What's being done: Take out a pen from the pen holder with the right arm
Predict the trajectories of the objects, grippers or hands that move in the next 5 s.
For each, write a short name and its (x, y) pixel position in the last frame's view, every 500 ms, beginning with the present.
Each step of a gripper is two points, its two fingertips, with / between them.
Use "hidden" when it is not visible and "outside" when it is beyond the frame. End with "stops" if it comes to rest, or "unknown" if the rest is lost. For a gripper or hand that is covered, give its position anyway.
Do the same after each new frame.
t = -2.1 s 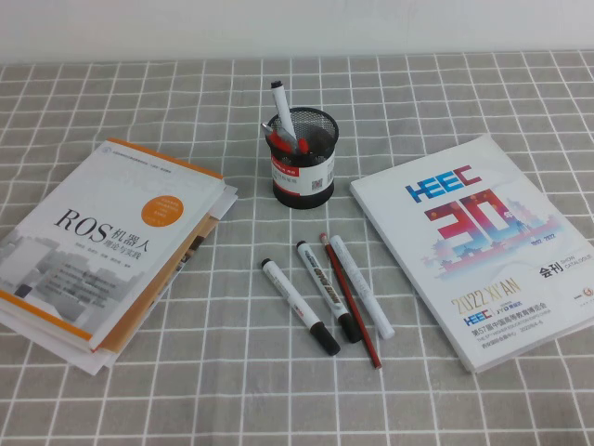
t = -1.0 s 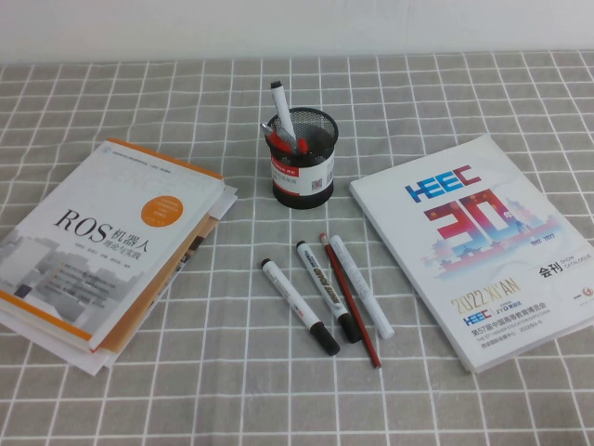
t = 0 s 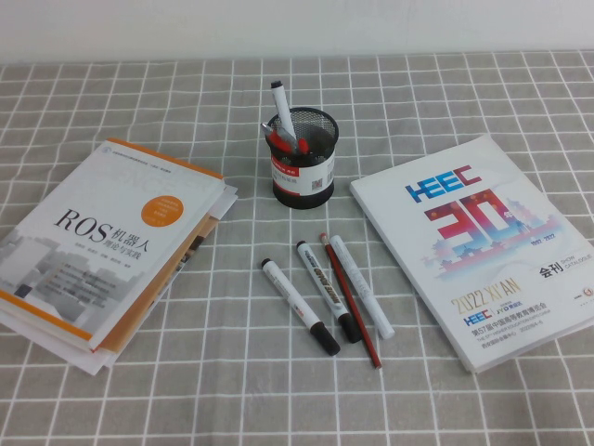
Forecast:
black robot gripper: outside outside outside (412, 169)/(408, 202) (347, 136)/(335, 177) (333, 129)/(303, 165) (326, 125)/(291, 155) (320, 127)/(288, 153) (313, 134)/(294, 149) (312, 136)/(296, 149) (320, 130)/(296, 149)

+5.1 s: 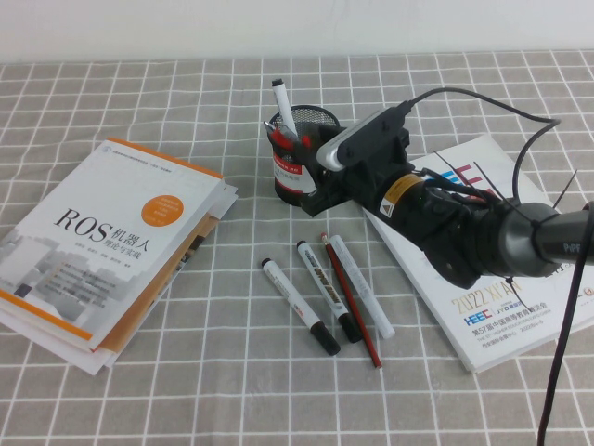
black marker with red cap: (304, 164) (305, 164) (307, 162) (309, 160) (309, 130) (327, 54) (386, 84) (352, 289) (321, 293) (291, 297) (272, 299)
white marker with black end: (291, 131) (291, 131) (289, 132) (287, 133) (291, 131) (303, 133) stops
black robot gripper: (321, 129)/(296, 149) (320, 125)/(296, 145) (322, 125)/(303, 142) (324, 129)/(315, 139) (316, 97)/(303, 109) (335, 16)/(320, 27) (396, 25)/(376, 36) (346, 230)/(326, 239) (309, 239)/(293, 246) (272, 248)/(259, 254) (250, 249)/(236, 246)

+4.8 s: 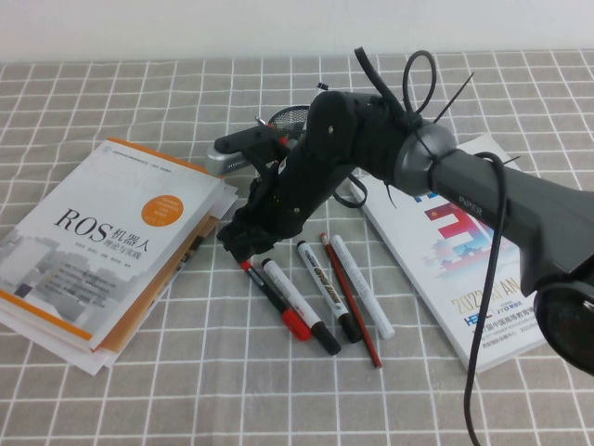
black robot gripper: (250, 254)/(239, 258) (251, 242)/(231, 229) (352, 242)/(336, 230) (475, 321)/(520, 375) (522, 330)/(586, 413) outside outside outside outside outside outside

